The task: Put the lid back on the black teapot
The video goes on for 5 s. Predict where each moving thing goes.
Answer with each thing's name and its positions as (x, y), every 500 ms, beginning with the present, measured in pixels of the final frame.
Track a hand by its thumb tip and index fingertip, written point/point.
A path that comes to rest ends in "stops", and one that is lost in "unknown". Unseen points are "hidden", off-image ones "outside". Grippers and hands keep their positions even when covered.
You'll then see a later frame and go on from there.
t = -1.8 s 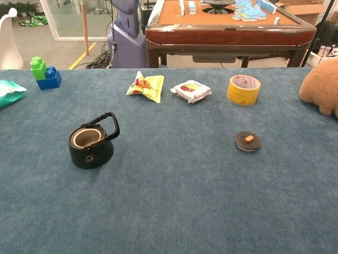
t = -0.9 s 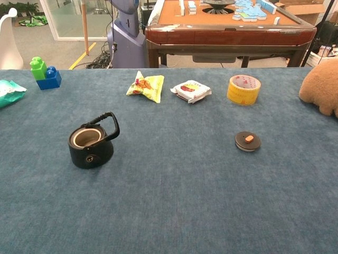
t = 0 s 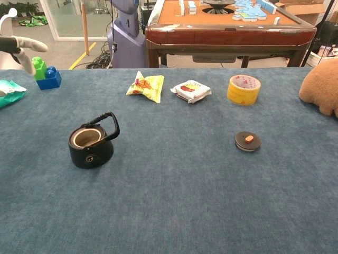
black teapot: (92, 144) (92, 144) (92, 144) (92, 144) (92, 144) (92, 144) (91, 144) (89, 144) (98, 139) (119, 128) (140, 123)
left robot hand: (5, 94)/(33, 74) (51, 97)/(61, 88) (83, 106)/(88, 97) (88, 113)/(106, 101) (93, 120)/(122, 107) (100, 130)/(126, 119) (97, 134)/(116, 127) (96, 129)/(103, 126) (96, 118)/(98, 116) (104, 104)/(106, 102) (132, 94)/(134, 92)

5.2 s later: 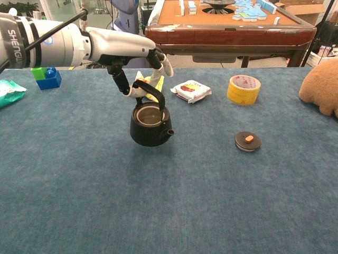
black teapot: (151, 119) (175, 126) (181, 124) (177, 130) stops
left robot hand: (146, 93)/(148, 90) (170, 97)/(172, 94) (180, 97)/(182, 94) (178, 103)/(180, 101) (171, 106)/(195, 89) (148, 95)/(178, 72) (76, 62)/(100, 32) outside outside outside outside
right robot hand: outside outside outside outside outside outside outside (337, 103)/(330, 74) (313, 129)/(290, 100) (282, 143)/(257, 116) (262, 149)/(240, 125)

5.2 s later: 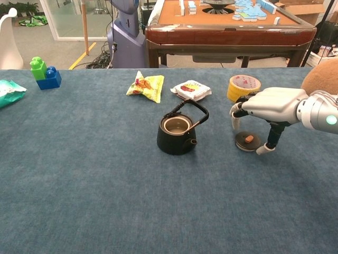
round black lid with orange knob: (248, 141) (248, 141) (249, 142) (235, 122) (211, 111) (190, 110) (182, 114) (178, 119) (177, 125) stops
right robot hand: (258, 152)/(236, 129) (257, 153)/(237, 132) (256, 153)/(240, 133) (243, 133)/(225, 112) (218, 122)/(200, 102) (198, 120)/(180, 101) (189, 125)/(172, 106) (185, 125)/(164, 103) (200, 107)/(175, 79) (251, 61)/(237, 32) outside
human hand on the right: outside outside outside (118, 29)/(126, 31) (89, 28)/(96, 30) (56, 24)/(61, 28) (37, 19)/(42, 26) outside (40, 23)/(40, 29) outside outside

